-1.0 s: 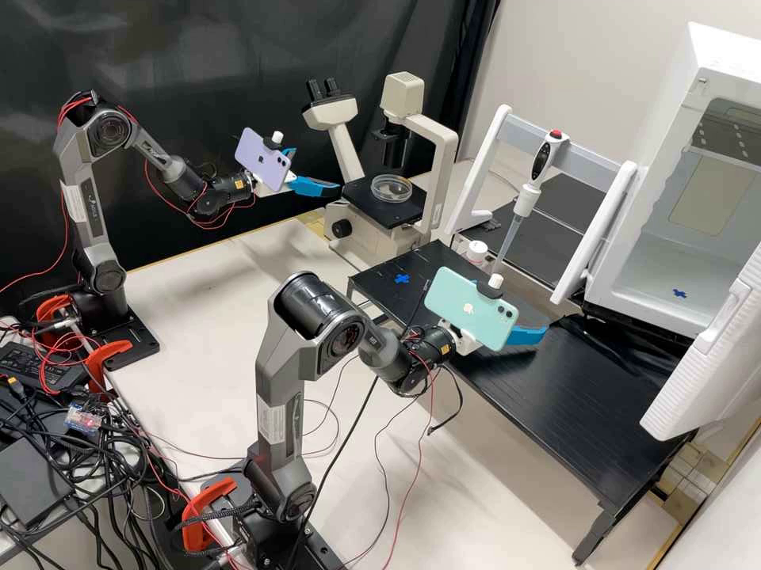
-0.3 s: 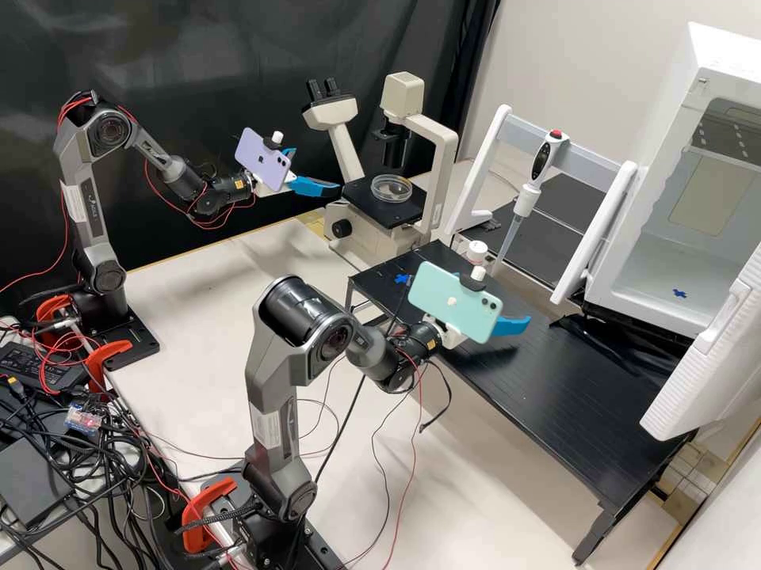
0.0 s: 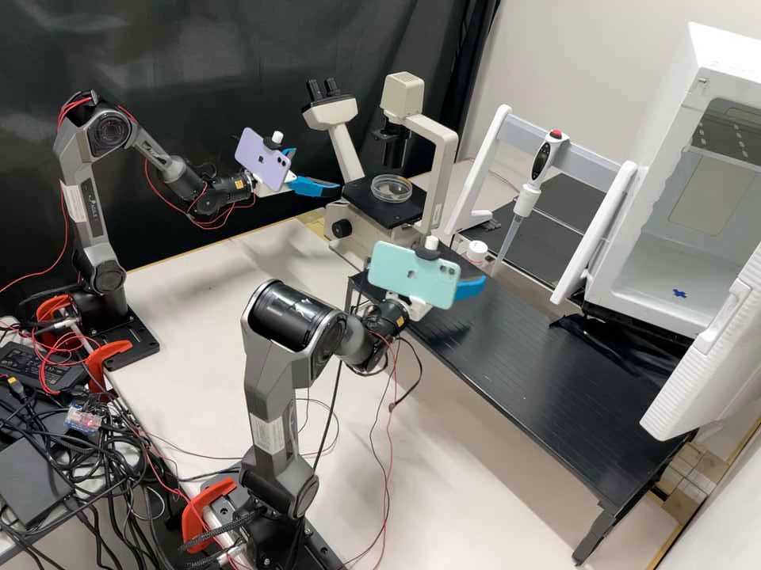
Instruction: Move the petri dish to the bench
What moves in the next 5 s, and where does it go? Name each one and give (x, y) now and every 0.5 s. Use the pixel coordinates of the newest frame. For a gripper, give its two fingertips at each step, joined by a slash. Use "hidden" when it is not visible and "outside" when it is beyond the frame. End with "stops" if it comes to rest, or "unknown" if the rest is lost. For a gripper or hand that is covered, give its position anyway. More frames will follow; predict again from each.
robot's right gripper: (487, 284)/(422, 255) (423, 210)/(355, 200) (418, 169)/(353, 164) (416, 181)/(356, 171) (412, 199)/(355, 185) (409, 207)/(353, 194) (420, 205)/(364, 188) (418, 202)/(361, 187) (405, 204)/(376, 195) (400, 205)/(371, 197) (398, 206)/(369, 198)

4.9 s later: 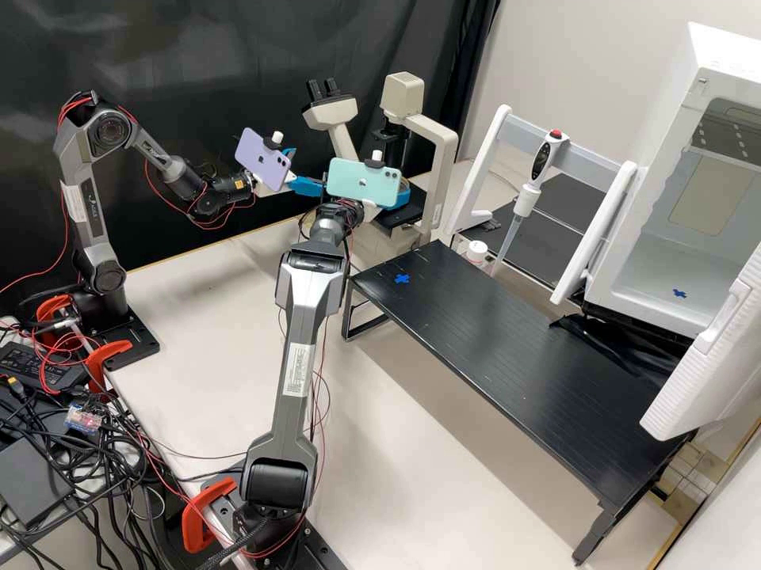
clear petri dish: (390, 188) (388, 186) (391, 190) (387, 200) (391, 217) (406, 243) (409, 265) (410, 272) (408, 273) (402, 272) (401, 272)
robot's right gripper: (398, 206)/(369, 197) (398, 206)/(369, 198) (400, 210)/(371, 202) (398, 199)/(366, 193) (402, 213)/(369, 206) (423, 247)/(388, 237) (425, 276)/(389, 265) (427, 278)/(392, 268) (420, 281)/(384, 270) (431, 287)/(362, 266) (432, 284)/(361, 266)

